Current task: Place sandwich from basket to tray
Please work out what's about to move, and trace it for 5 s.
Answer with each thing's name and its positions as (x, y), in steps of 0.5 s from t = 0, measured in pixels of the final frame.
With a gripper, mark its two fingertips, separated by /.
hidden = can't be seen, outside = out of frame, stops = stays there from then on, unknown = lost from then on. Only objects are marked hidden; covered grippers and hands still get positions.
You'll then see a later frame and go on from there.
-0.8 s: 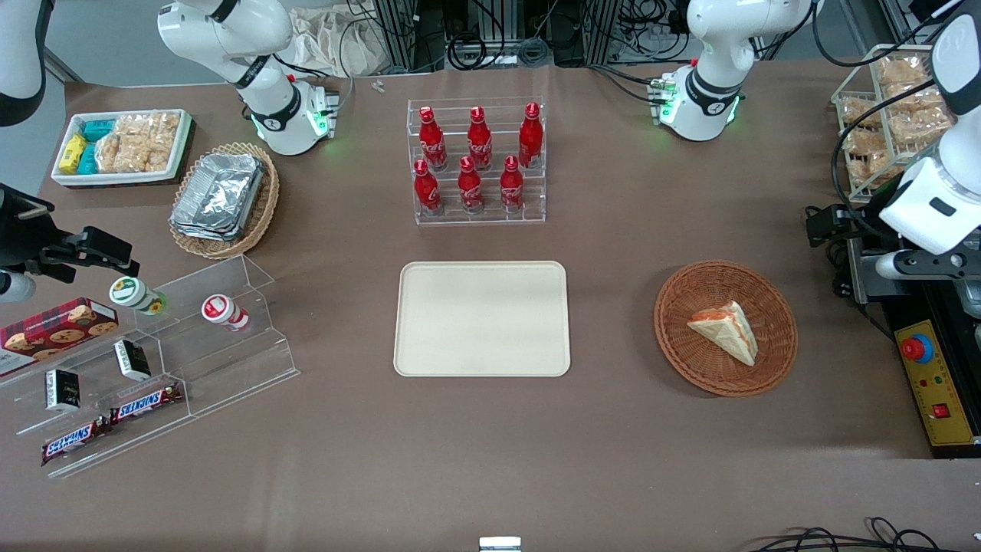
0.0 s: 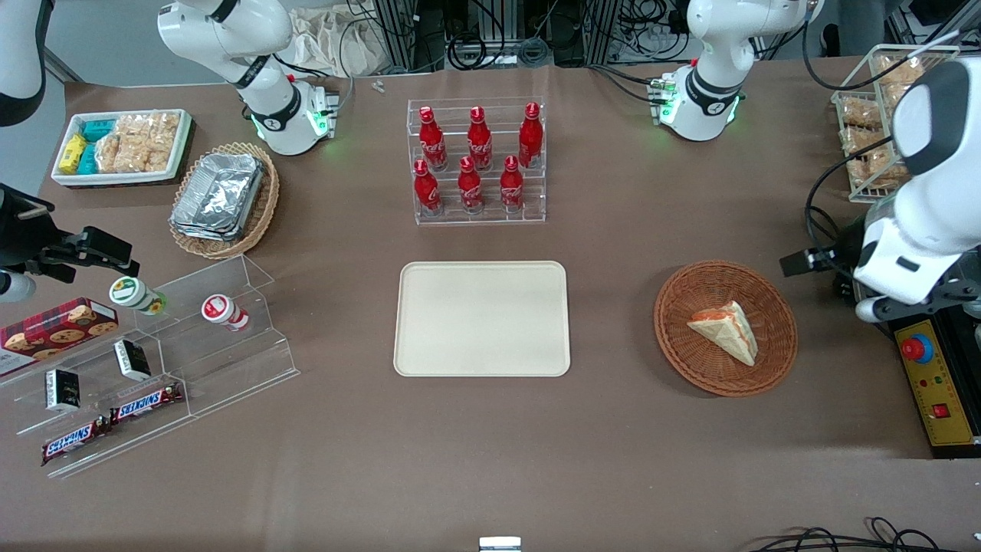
triangular sandwich: (728, 330) (728, 330) (728, 330) (728, 330) (728, 332) (731, 338) (773, 328) (745, 303) (590, 299) hidden hidden
gripper: (787, 281)/(840, 267) (758, 318)/(793, 289) (739, 345)/(763, 311) (728, 337)/(750, 305) (722, 341)/(736, 315) (726, 347)/(732, 335) (779, 327)/(786, 318) (734, 297)/(744, 291) (581, 306)/(591, 303) (534, 324)/(543, 322) (536, 314)/(545, 313)

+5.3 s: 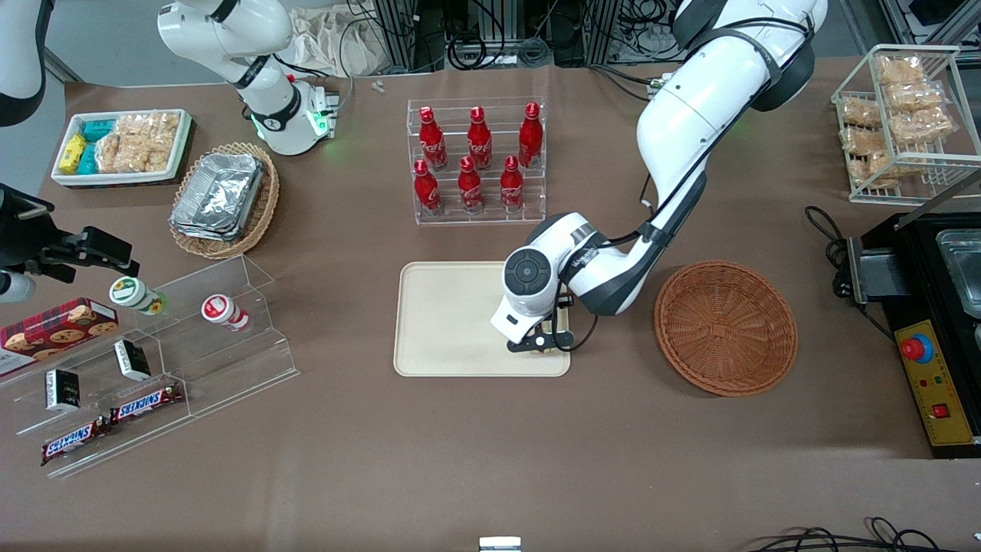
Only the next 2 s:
gripper: (531, 316)/(549, 314) (536, 336)/(580, 326) (650, 337)/(699, 311) (768, 311)/(816, 285) (797, 269)/(850, 253)

